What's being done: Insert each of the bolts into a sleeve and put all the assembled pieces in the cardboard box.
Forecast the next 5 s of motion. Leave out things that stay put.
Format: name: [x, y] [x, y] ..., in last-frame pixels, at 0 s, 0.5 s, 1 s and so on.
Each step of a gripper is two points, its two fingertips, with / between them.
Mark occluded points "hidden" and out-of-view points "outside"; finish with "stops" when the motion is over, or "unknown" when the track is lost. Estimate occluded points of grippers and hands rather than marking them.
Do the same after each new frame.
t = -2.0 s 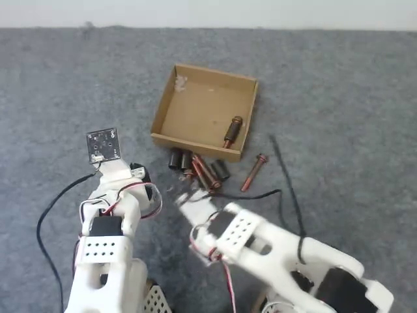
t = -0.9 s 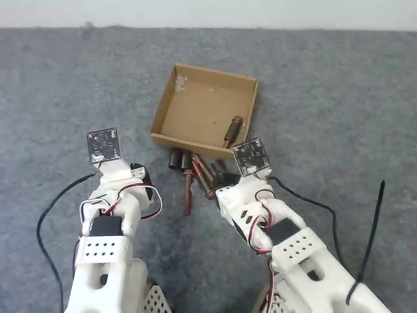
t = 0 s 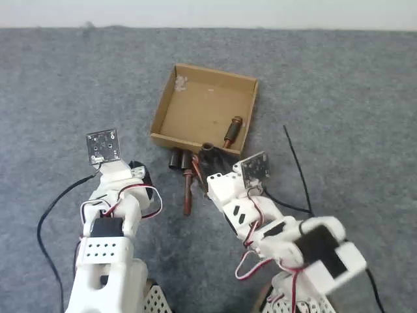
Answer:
black sleeve: [208, 153] [217, 166] [217, 166] [217, 166] [217, 166] [217, 167] [218, 168] [218, 169] [209, 178] [199, 187] [196, 190]
copper bolt: [188, 192] [188, 192] [188, 192] [188, 192] [188, 192] [188, 192] [186, 194] [184, 197] [171, 185] hidden [167, 145]
left gripper: [128, 165]/[133, 162] [132, 164]/[138, 161] [148, 170]/[158, 168] [164, 177]/[178, 175] [174, 183]/[191, 181] [178, 185]/[194, 185] [180, 185]/[192, 185] [179, 186]/[188, 186] [166, 175]/[174, 174] [156, 158]/[164, 156] [159, 142]/[167, 140]
right gripper: [202, 155]/[214, 150] [211, 168]/[223, 163] [211, 168]/[223, 163] [211, 168]/[223, 163] [211, 168]/[223, 163] [211, 169]/[223, 163] [211, 170]/[224, 164] [212, 171]/[224, 166] [203, 180]/[215, 174] [193, 189]/[205, 183] [190, 191]/[202, 185]

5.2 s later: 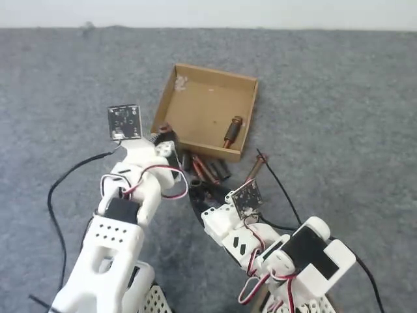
copper bolt: [167, 145] [178, 154] [183, 154] hidden hidden hidden hidden hidden hidden [199, 191] [199, 191]
left gripper: [161, 134]/[169, 132] [173, 143]/[182, 142] [179, 144]/[187, 143] [182, 151]/[190, 150] [186, 165]/[194, 165] [190, 180]/[198, 181] [186, 178]/[200, 178] [183, 176]/[202, 175] [180, 173]/[204, 171] [162, 164]/[181, 161] [147, 164]/[157, 162]

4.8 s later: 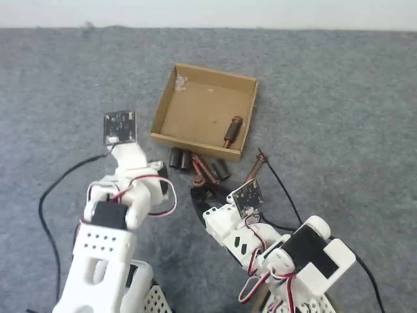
black sleeve: [199, 192] [199, 192] [210, 176] [222, 156] [215, 128] [219, 116] hidden hidden hidden hidden hidden
copper bolt: [199, 191] [199, 191] [210, 176] [222, 157] [215, 130] [219, 119] [224, 123] hidden hidden hidden hidden
left gripper: [148, 165]/[160, 162] [146, 163]/[153, 162] [141, 165]/[147, 164] stops
right gripper: [193, 192]/[205, 186] [193, 192]/[205, 186] [203, 177]/[216, 171] [215, 157]/[228, 152] [209, 129]/[222, 125] [213, 116]/[225, 113] [218, 121]/[230, 119] [217, 128]/[229, 126] [208, 130]/[223, 126] [211, 144]/[226, 138] [214, 157]/[229, 150]

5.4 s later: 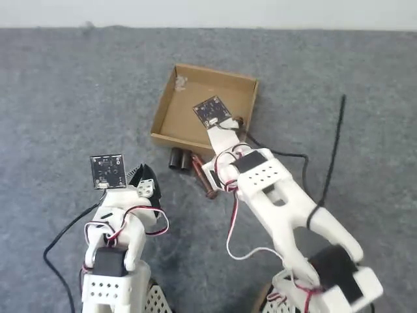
left gripper: [140, 165]/[145, 164] [140, 165]/[145, 164] [140, 165]/[145, 164] [140, 165]/[145, 164] [140, 165]/[145, 164] [141, 165]/[147, 164] [157, 164]/[164, 164] [212, 164]/[223, 167] [248, 161]/[262, 167] [250, 160]/[266, 166] [250, 162]/[266, 168]
right gripper: [217, 168]/[231, 159] [215, 171]/[229, 163] [214, 172]/[229, 164] [216, 171]/[227, 165] [228, 168]/[239, 163] [276, 172]/[288, 170] [310, 184]/[322, 185] [339, 191]/[351, 195] [343, 193]/[354, 197] stops

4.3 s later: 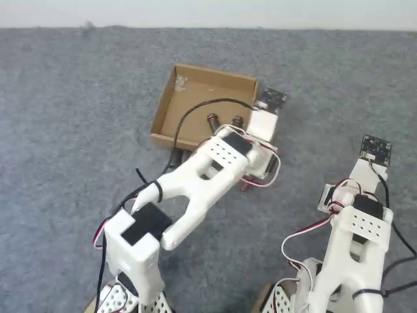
black sleeve: hidden hidden hidden hidden hidden hidden hidden hidden hidden [210, 131] [211, 144]
copper bolt: [254, 172] [254, 172] [255, 172] [254, 171] [239, 168] [204, 161] [144, 173] [122, 194] [121, 191] [121, 186] [124, 179]
left gripper: [250, 160]/[266, 166] [250, 161]/[266, 167] [252, 162]/[265, 166] [253, 160]/[260, 163] [238, 154]/[246, 156] [201, 147]/[209, 147] [135, 161]/[143, 158] [112, 185]/[120, 181] [111, 182]/[119, 177] [111, 178]/[118, 173] [115, 171]/[122, 167]
right gripper: [343, 193]/[354, 197] [343, 193]/[354, 197] [343, 193]/[354, 197] [343, 193]/[354, 197] [343, 193]/[354, 197] [336, 191]/[348, 194] [302, 177]/[313, 178] [247, 155]/[259, 152] [222, 141]/[235, 137] [203, 132]/[216, 127] [205, 145]/[217, 140]

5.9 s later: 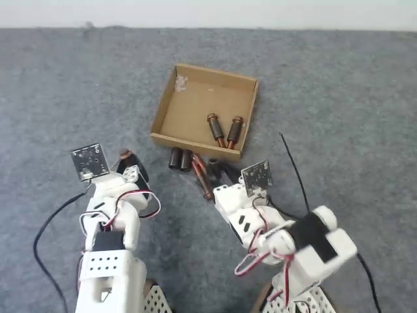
black sleeve: [214, 168] [211, 168] [208, 169] [206, 170] [207, 170] [207, 170] hidden hidden hidden hidden hidden
copper bolt: [130, 167] [154, 154] [177, 140] [192, 133] [195, 135] [199, 137] [202, 137] [203, 137] [202, 140] [202, 147] [203, 155]
left gripper: [123, 160]/[130, 155] [146, 146]/[155, 143] [170, 132]/[180, 131] [186, 124]/[196, 124] [190, 126]/[200, 126] [193, 127]/[203, 127] [196, 127]/[206, 127] [198, 127]/[208, 127] [197, 130]/[207, 131] [198, 137]/[207, 138] [199, 144]/[208, 145]
right gripper: [208, 168]/[220, 163] [205, 169]/[217, 164] [202, 170]/[213, 165] [200, 170]/[211, 165] [201, 170]/[212, 165] [201, 170]/[212, 165] [202, 170]/[213, 165] [202, 170]/[213, 165] [204, 169]/[215, 164] stops

